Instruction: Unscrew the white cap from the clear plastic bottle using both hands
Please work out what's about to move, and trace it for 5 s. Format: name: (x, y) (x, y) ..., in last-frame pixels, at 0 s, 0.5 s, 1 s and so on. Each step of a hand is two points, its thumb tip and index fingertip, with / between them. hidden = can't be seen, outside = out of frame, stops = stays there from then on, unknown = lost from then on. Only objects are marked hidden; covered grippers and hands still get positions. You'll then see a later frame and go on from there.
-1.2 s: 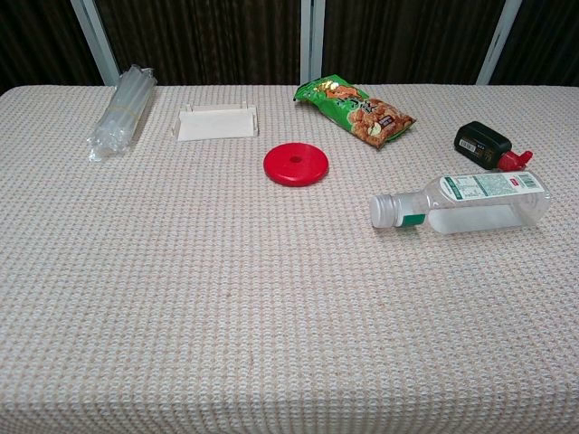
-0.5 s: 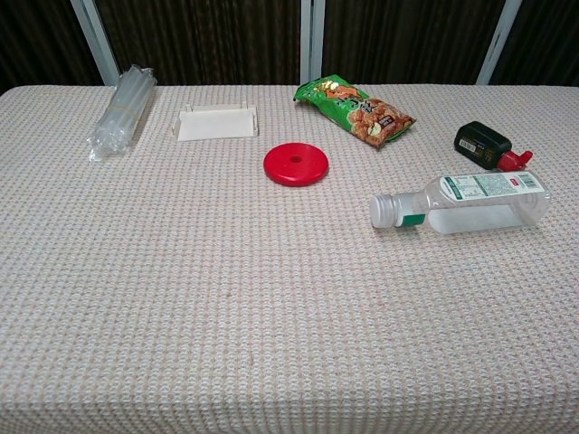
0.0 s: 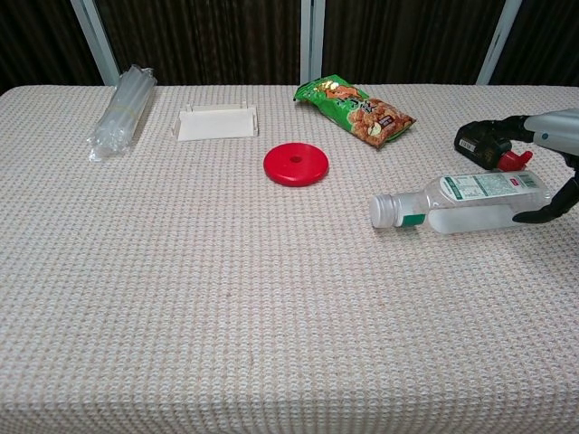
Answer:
clear plastic bottle: (470, 203) (469, 201) (444, 183) (360, 149) (300, 121) (284, 121) (277, 128) (273, 135) stops
white bottle cap: (382, 211) (381, 206) (356, 170) (268, 100) (198, 59) (178, 58) (170, 68) (168, 77) (167, 77) (166, 84) (166, 84)
left robot hand: outside outside outside (16, 115)/(0, 23) (94, 92)/(90, 5) (136, 92)/(139, 0) (159, 97)/(166, 0) (160, 93)/(168, 0) (157, 97)/(166, 0) (159, 94)/(168, 0) (155, 101)/(166, 0)
right robot hand: (514, 219)/(470, 132) (494, 223)/(455, 161) (463, 204)/(441, 167) (386, 179)/(370, 151) (329, 155)/(316, 130) (313, 155)/(301, 131) (305, 161)/(294, 138) (300, 166)/(290, 144) stops

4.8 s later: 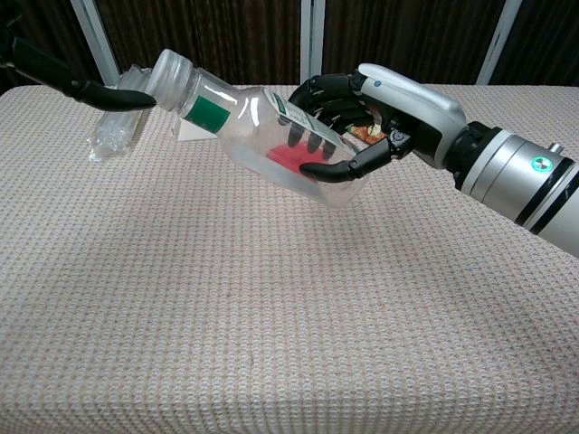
clear plastic bottle: (274, 137) (270, 144) (271, 143) (277, 140) (277, 138) (275, 136) (276, 135) (278, 136) (312, 142) (369, 152) (377, 203)
white bottle cap: (168, 80) (164, 89) (165, 86) (171, 82) (171, 78) (168, 74) (169, 73) (167, 70) (128, 89) (86, 219) (95, 233)
left robot hand: (155, 102)/(166, 0) (157, 99)/(166, 0) (160, 101)/(169, 0) (150, 116)/(174, 5) (153, 107)/(180, 18) (158, 101)/(183, 34) (159, 97)/(183, 45) (158, 93)/(180, 45) (121, 111)/(142, 68) (77, 235)/(104, 208) (56, 213)/(102, 130)
right robot hand: (300, 168)/(291, 146) (297, 174)/(289, 150) (298, 174)/(289, 150) (303, 171)/(294, 147) (303, 169)/(294, 146) (301, 167)/(292, 145) (302, 167)/(293, 144) (305, 167)/(295, 145) (338, 167)/(328, 142) (391, 175)/(371, 143) (398, 220)/(375, 187)

